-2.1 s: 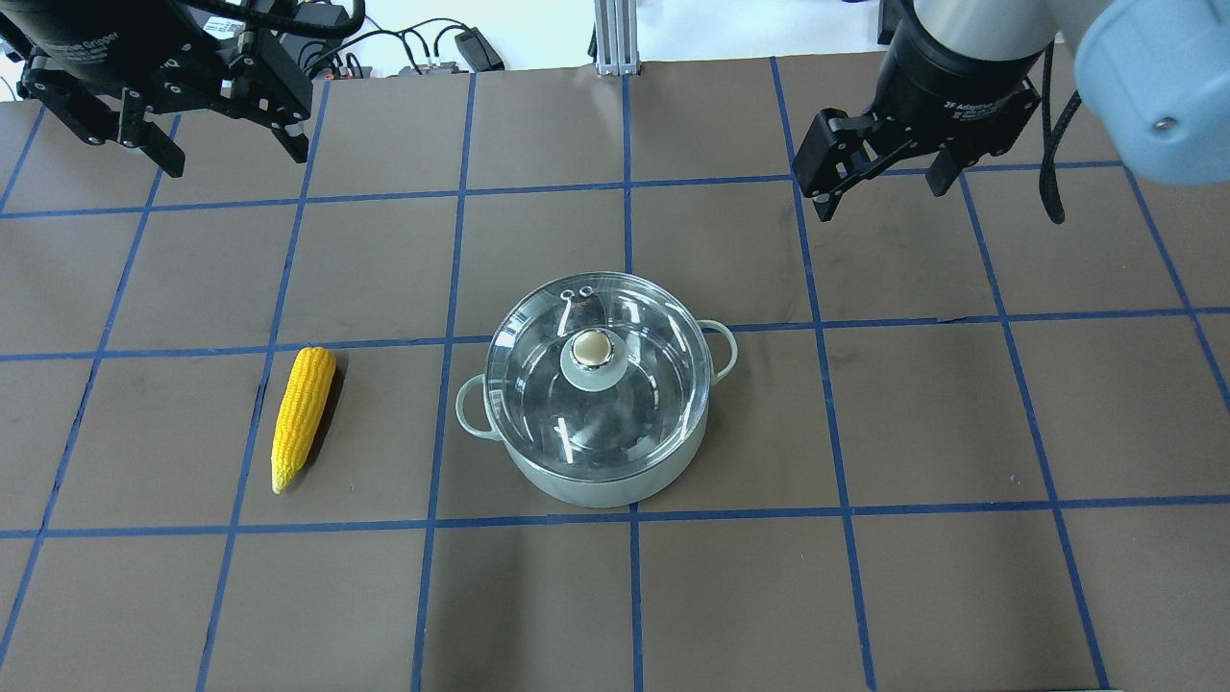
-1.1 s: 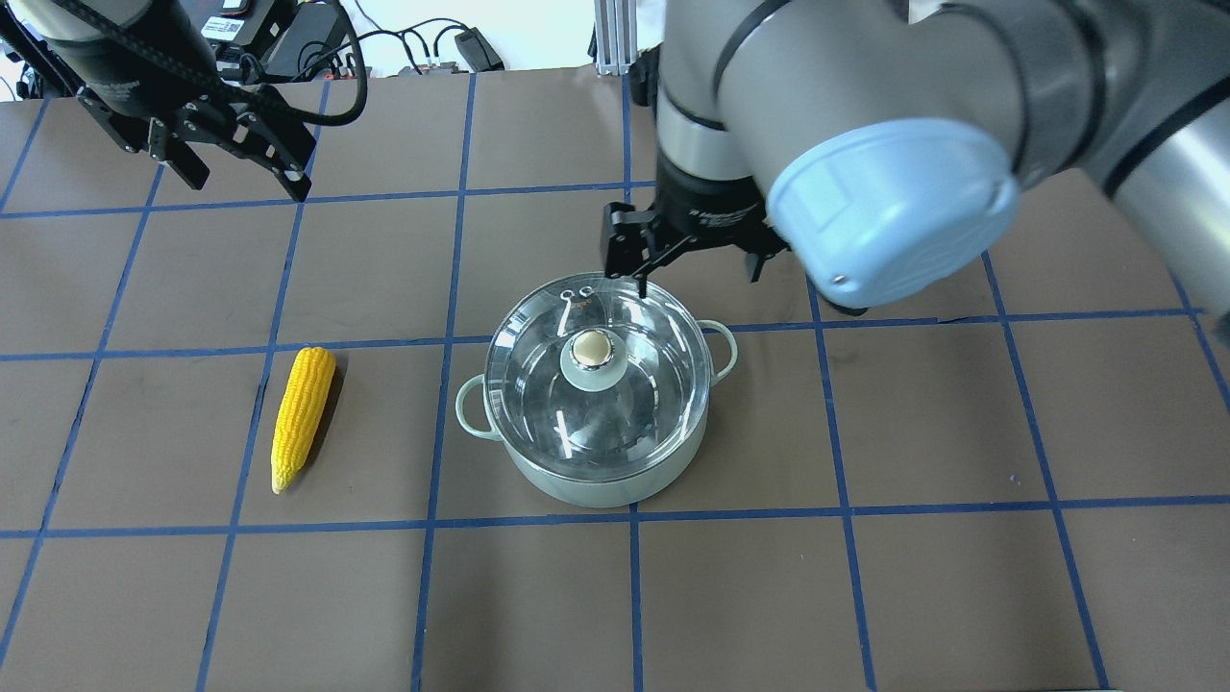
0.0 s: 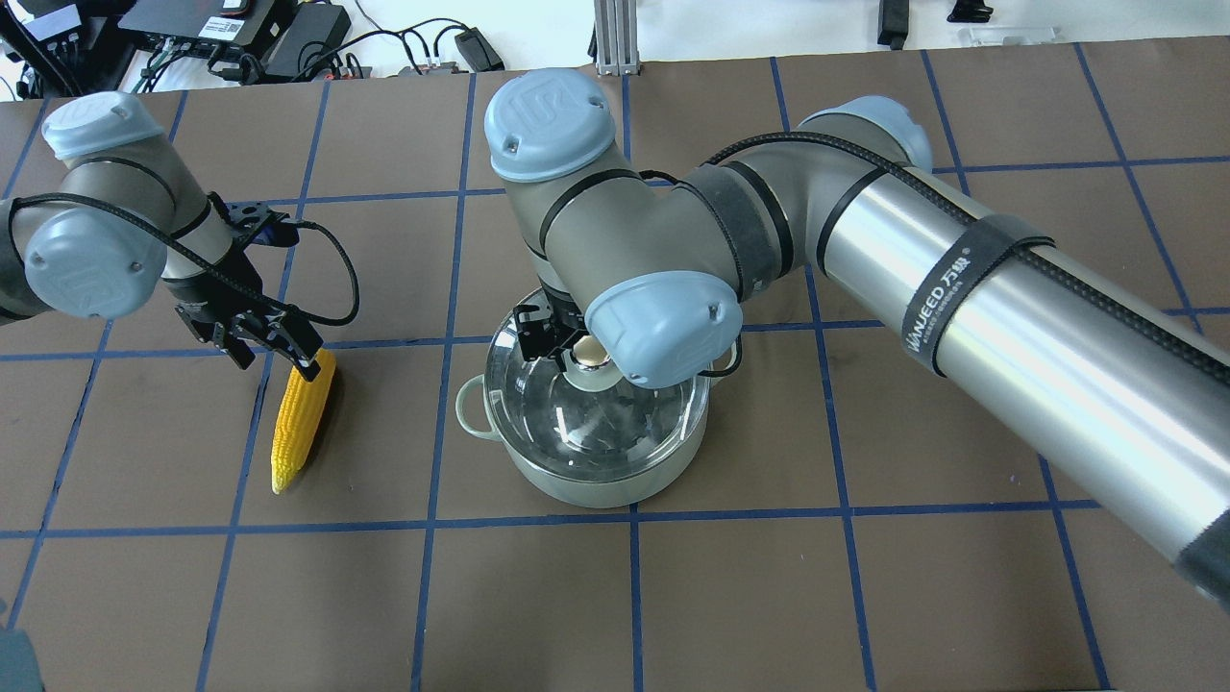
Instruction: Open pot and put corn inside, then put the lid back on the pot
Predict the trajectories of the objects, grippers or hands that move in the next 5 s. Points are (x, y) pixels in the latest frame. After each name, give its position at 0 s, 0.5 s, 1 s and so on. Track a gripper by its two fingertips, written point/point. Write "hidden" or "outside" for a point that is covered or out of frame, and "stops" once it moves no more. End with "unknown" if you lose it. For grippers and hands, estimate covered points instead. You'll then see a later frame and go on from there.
yellow corn cob: (302, 417) (302, 417) (300, 418) (296, 417) (274, 396) (253, 375) (262, 356) (423, 350) (491, 369) (526, 373) (561, 377)
glass pot lid with knob: (596, 375) (596, 375) (596, 375) (596, 374) (596, 363) (596, 353) (638, 326) (887, 222) (987, 221) stops
robot's left gripper: (249, 361)/(310, 371) (262, 379)/(321, 390) (272, 388)/(329, 397) (291, 397)/(319, 401) (275, 399)/(305, 399) (234, 350)/(261, 347) (251, 313)/(281, 308) (392, 317)/(422, 311) (487, 345)/(518, 339) (559, 348)/(587, 343) (575, 346)/(602, 341)
robot's right gripper: (572, 365)/(654, 345) (564, 351)/(642, 333) (567, 359)/(646, 341) (568, 363)/(641, 348) (571, 367)/(615, 359) (570, 354)/(615, 347) (639, 258)/(689, 253) (855, 188)/(905, 180) (989, 190)/(1036, 180) stops

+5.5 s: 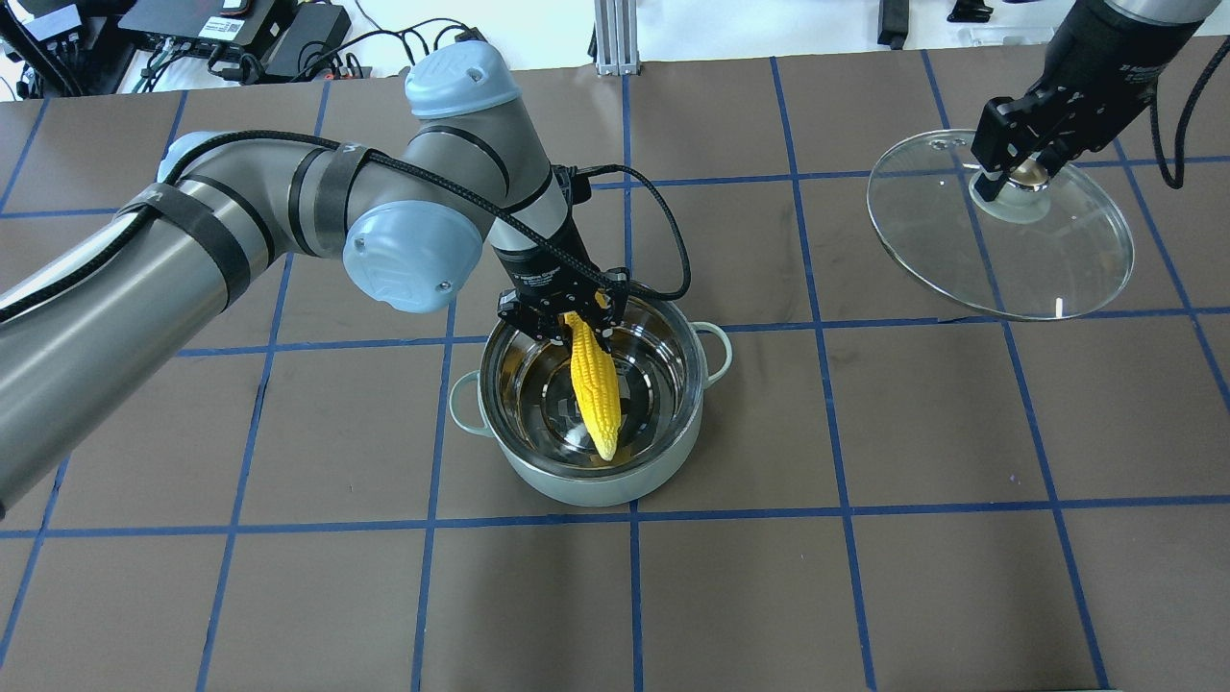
glass pot lid with knob: (999, 225) (997, 226) (969, 230) (879, 241) (751, 277) (643, 337) (601, 352) (589, 355) (581, 359) stops
robot's left gripper: (577, 354)/(603, 349) (568, 354)/(609, 347) (540, 346)/(617, 332) (425, 287)/(508, 276) (279, 183)/(377, 181) (243, 170)/(348, 170) (270, 229)/(369, 228) (270, 249)/(370, 247) (280, 256)/(376, 252) stops
robot's right gripper: (994, 192)/(1041, 183) (992, 194)/(1039, 186) (985, 194)/(1033, 186) (884, 203)/(933, 196) (736, 245)/(785, 234) (624, 313)/(672, 302) (585, 330)/(630, 321) (572, 335)/(617, 330) (565, 342)/(610, 338) stops

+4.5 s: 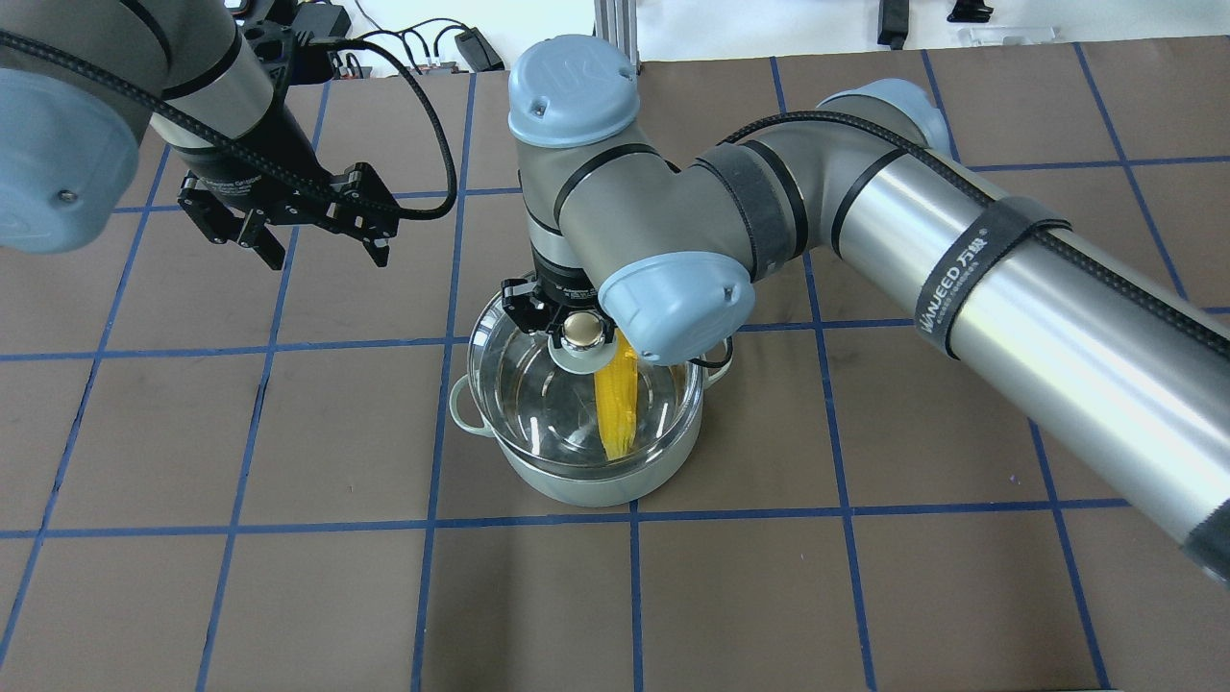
robot's right gripper: (566, 344)/(611, 340) (569, 350)/(614, 345) (570, 353)/(615, 348) (572, 357)/(617, 353) (572, 357)/(617, 353) (562, 353)/(630, 345) (585, 306)/(670, 293) (744, 208)/(840, 187) (829, 174)/(936, 147) stops

